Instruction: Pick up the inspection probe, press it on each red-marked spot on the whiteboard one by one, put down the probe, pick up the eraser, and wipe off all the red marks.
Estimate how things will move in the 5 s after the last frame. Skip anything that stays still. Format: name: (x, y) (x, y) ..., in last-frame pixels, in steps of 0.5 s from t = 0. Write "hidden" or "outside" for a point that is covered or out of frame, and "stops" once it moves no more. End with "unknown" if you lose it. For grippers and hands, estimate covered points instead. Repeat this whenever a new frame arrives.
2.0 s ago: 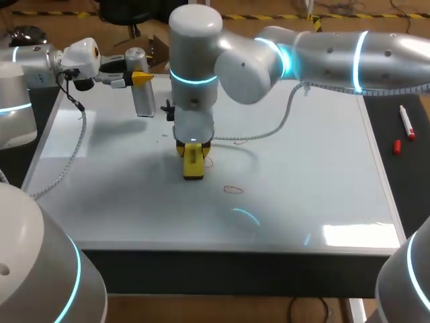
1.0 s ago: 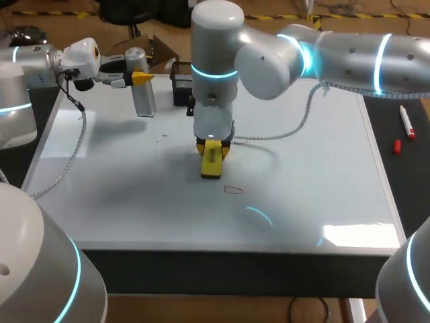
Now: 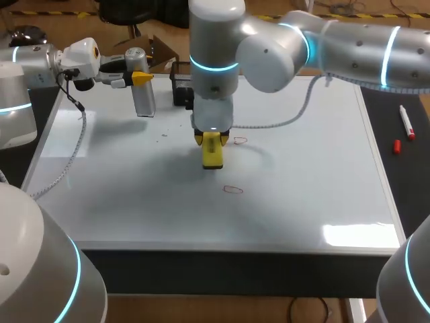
yellow whiteboard eraser: (212, 148) (246, 130) (279, 116) (303, 109) (317, 104) stops
silver cylindrical inspection probe: (140, 83) (140, 83) (140, 83) (140, 83) (140, 83) (140, 83) (153, 84) (186, 93) (217, 101) (228, 108) (239, 114)
robot's left gripper: (147, 66) (147, 66) (147, 66) (147, 66) (147, 66) (147, 66) (157, 67) (195, 75) (228, 85) (243, 90) (249, 99)
robot's right gripper: (212, 142) (241, 126) (280, 112) (309, 104) (323, 101) stops

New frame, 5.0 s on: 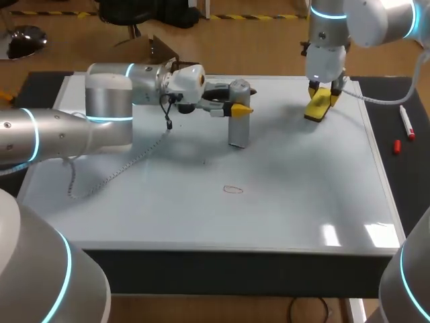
yellow whiteboard eraser: (320, 104) (320, 104) (320, 104) (320, 104) (320, 104) (320, 104) (320, 104) (304, 105) (276, 108) (250, 118) (245, 124)
silver cylindrical inspection probe: (239, 114) (239, 112) (232, 100) (204, 90) (163, 83) (138, 85) stops
robot's left gripper: (249, 99) (249, 98) (242, 85) (213, 74) (170, 66) (145, 69) (141, 70) stops
robot's right gripper: (324, 100) (324, 100) (324, 100) (324, 100) (324, 100) (324, 100) (324, 100) (311, 98) (279, 103) (247, 113) (232, 125)

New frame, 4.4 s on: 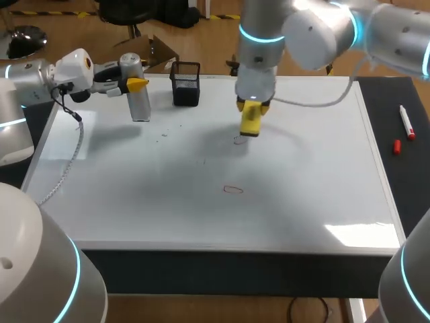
yellow whiteboard eraser: (251, 117) (246, 123) (240, 129) (234, 135) (245, 135) (255, 135) (259, 131) (268, 125) (296, 108) (311, 100) (314, 98)
robot's right gripper: (253, 110) (233, 124) (231, 130) (236, 131) (250, 131) (258, 132) (261, 126) (270, 119) (300, 102) (314, 95) (318, 93)

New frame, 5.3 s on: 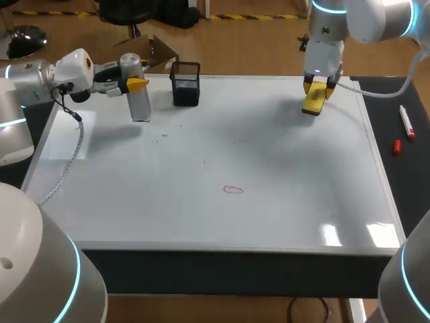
silver cylindrical inspection probe: (136, 87) (161, 104) (186, 120) (208, 135) (221, 150) (232, 161) (232, 161) (231, 156) (229, 144) (201, 116) (174, 95)
robot's left gripper: (141, 71) (151, 73) (185, 93) (219, 122) (238, 143) (242, 146) (242, 146) (242, 146) (240, 129) (210, 98) (179, 78)

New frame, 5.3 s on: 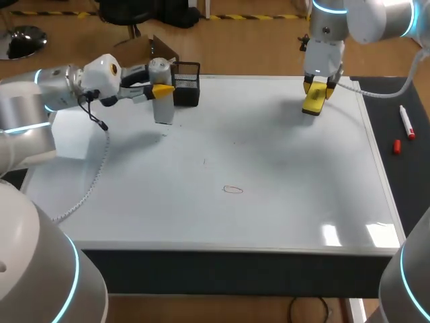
yellow whiteboard eraser: (315, 98) (315, 98) (315, 98) (296, 108) (269, 133) (240, 155) (224, 169) (219, 181) (224, 183) (228, 182) (226, 179)
silver cylindrical inspection probe: (162, 91) (151, 90) stops
robot's left gripper: (169, 75) (157, 73) stops
robot's right gripper: (319, 93) (319, 93) (319, 93) (298, 104) (269, 127) (240, 149) (223, 161) (218, 174) (223, 178) (239, 177) (253, 171)

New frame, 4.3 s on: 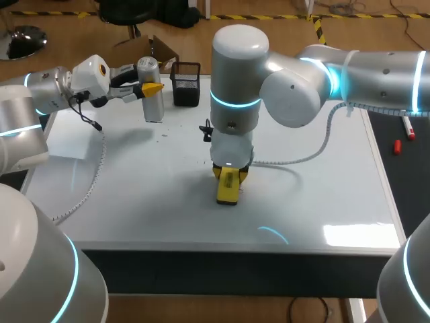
yellow whiteboard eraser: (229, 183) (227, 180) (224, 177) (222, 174) (215, 184) (219, 185) (224, 186) (235, 185) (247, 185) (256, 182) (261, 169)
robot's right gripper: (231, 178) (251, 173) (245, 170) (222, 166) (215, 176) (215, 182) (225, 181) (239, 179) (252, 180) (263, 177) (265, 164)

